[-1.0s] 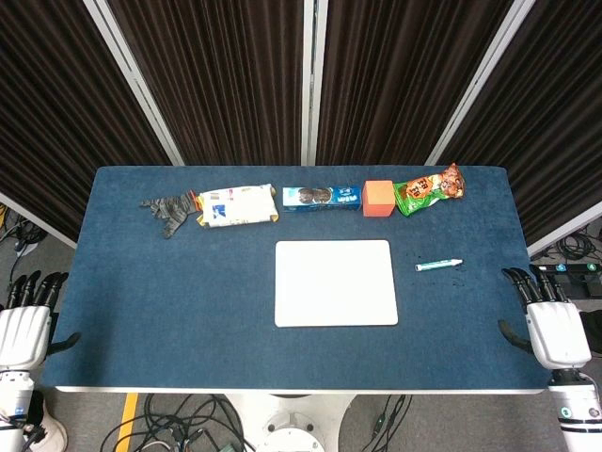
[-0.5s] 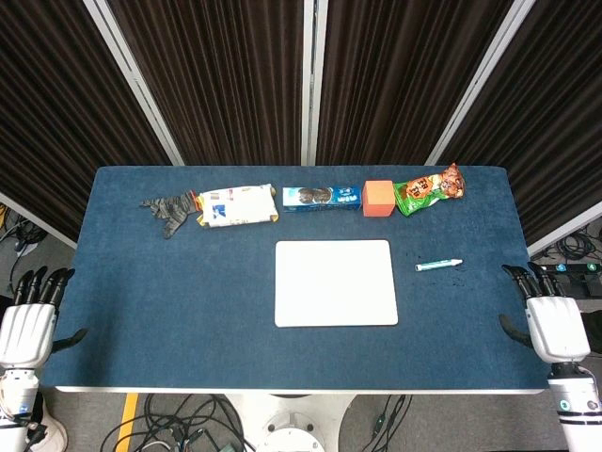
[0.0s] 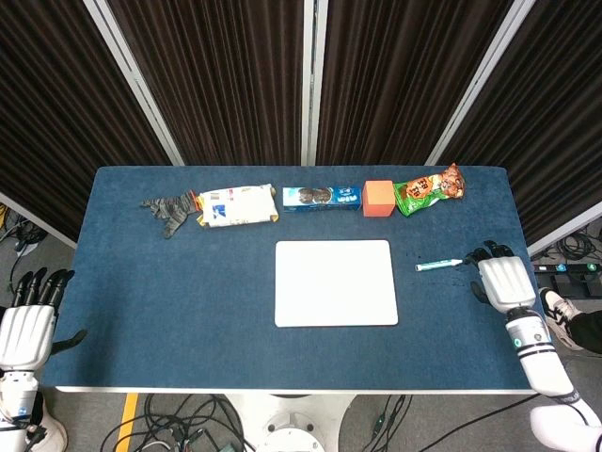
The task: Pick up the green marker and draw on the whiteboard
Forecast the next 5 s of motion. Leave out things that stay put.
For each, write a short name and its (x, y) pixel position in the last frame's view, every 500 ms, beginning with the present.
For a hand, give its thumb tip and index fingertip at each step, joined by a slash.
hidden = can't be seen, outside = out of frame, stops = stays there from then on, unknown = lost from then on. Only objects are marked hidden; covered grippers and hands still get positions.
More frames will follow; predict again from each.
green and white marker: (439, 265) (439, 265) (439, 265) (438, 265) (430, 261) (379, 264) (326, 263) (307, 262) (298, 262) (303, 262) (309, 265)
right robot hand: (472, 282)/(464, 261) (446, 270)/(437, 249) (437, 269)/(427, 248) (431, 267)/(422, 249) (424, 267)/(415, 245) (373, 266)/(370, 255) (322, 263)/(321, 253) (303, 261)/(304, 251) (295, 262)/(296, 251) (299, 262)/(301, 251) (307, 265)/(309, 254)

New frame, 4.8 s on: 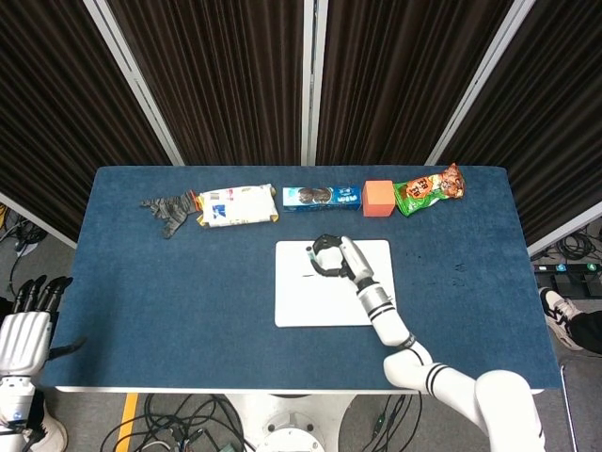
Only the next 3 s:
green and white marker: (315, 262) (301, 269) (314, 267) (343, 262) (402, 257) (446, 255) (436, 263)
left robot hand: (86, 338)/(72, 278) (83, 339)/(70, 279) (82, 340)/(67, 280) (88, 337)/(74, 277) (93, 336)/(80, 276) stops
right robot hand: (312, 262)/(314, 251) (299, 269)/(300, 259) (310, 266)/(311, 257) (337, 263)/(337, 252) (391, 262)/(386, 247) (435, 261)/(426, 239) (442, 264)/(427, 226)

